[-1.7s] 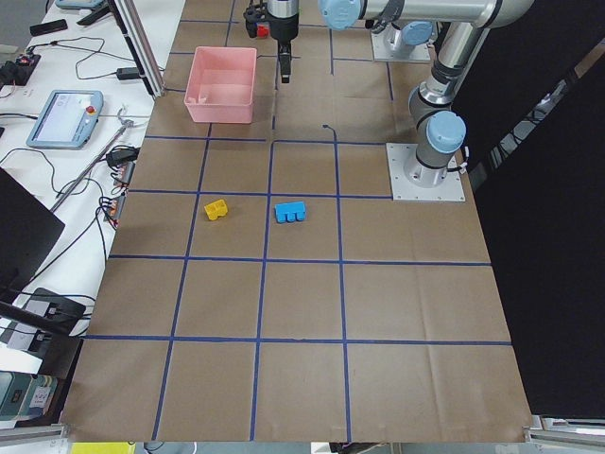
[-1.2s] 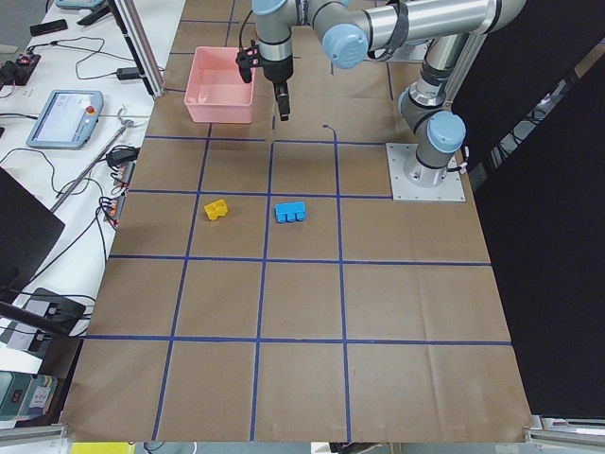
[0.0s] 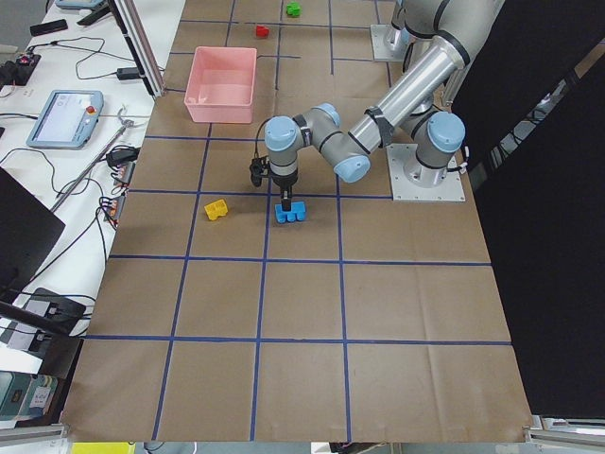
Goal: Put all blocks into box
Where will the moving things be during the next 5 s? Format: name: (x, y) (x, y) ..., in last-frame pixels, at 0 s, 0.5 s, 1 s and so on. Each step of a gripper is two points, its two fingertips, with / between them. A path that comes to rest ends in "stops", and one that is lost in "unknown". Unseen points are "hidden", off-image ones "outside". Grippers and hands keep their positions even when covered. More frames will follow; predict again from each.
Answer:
blue block: (290, 212) (290, 212) (289, 210) (285, 205) (281, 199) (259, 157) (236, 114) (232, 108) (228, 103) hidden hidden
robot's left gripper: (288, 209)/(288, 186) (289, 218)/(289, 196) (293, 224)/(292, 202) (294, 223)/(293, 207) (286, 213)/(286, 198) (257, 169)/(262, 155) (228, 109)/(237, 100) (223, 93)/(232, 84) (218, 95)/(232, 83) (217, 113)/(229, 99) (222, 167)/(228, 147)
robot's right gripper: outside outside outside outside outside (287, 7)/outside (291, 15)/(286, 6) (294, 15)/(289, 7) (293, 14)/(290, 7) outside outside

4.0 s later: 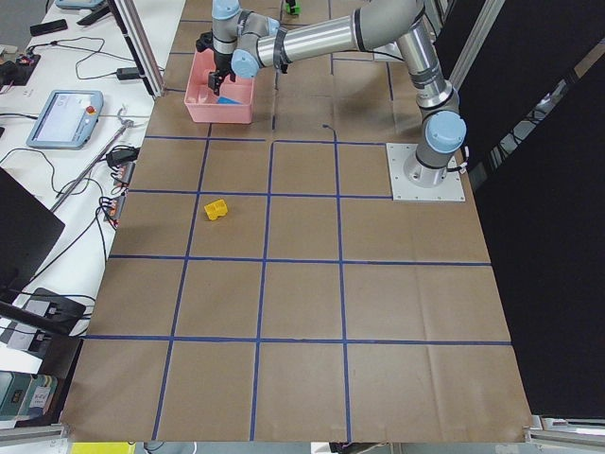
yellow block: (216, 209) (216, 209) (216, 209) (216, 209) (216, 209) (216, 209) (213, 180) (208, 135) (217, 93) hidden hidden
green block: (293, 9) hidden hidden hidden (239, 34) (231, 68) (228, 79) stops
robot's left gripper: (218, 95)/(232, 83) (217, 113)/(229, 99) (222, 167)/(228, 147) (217, 198)/(220, 177) (220, 217)/(221, 196) (220, 218)/(221, 201) (218, 203)/(219, 195) (211, 140)/(214, 133) (220, 95)/(225, 90) (223, 91)/(230, 84) (231, 84)/(244, 70)
robot's right gripper: (293, 14)/(290, 7) outside outside (241, 14)/(243, 6) (229, 63)/(232, 54) (222, 72)/(227, 62) (218, 52)/(223, 41) (230, 22)/(231, 11) (252, 14)/(252, 3) (263, 27)/(264, 17) (266, 38)/(268, 28)

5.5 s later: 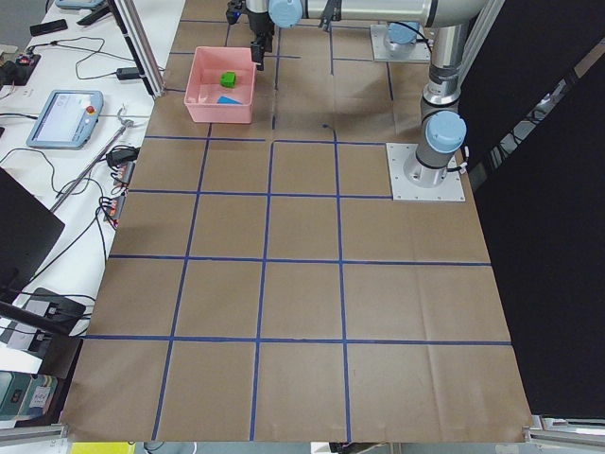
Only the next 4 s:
red block: hidden (253, 16) (242, 27) (230, 39) (222, 55) (217, 74) (212, 94) stops
robot's left gripper: (261, 70)/(269, 54) (272, 65)/(274, 48) (276, 68)/(277, 50) stops
robot's right gripper: (266, 37)/(267, 31) (258, 23)/(259, 19) (240, 8)/(241, 4) (231, 43)/(233, 39) (227, 67)/(229, 62) (223, 66)/(228, 55) (221, 53)/(227, 41) (238, 20)/(241, 8) outside

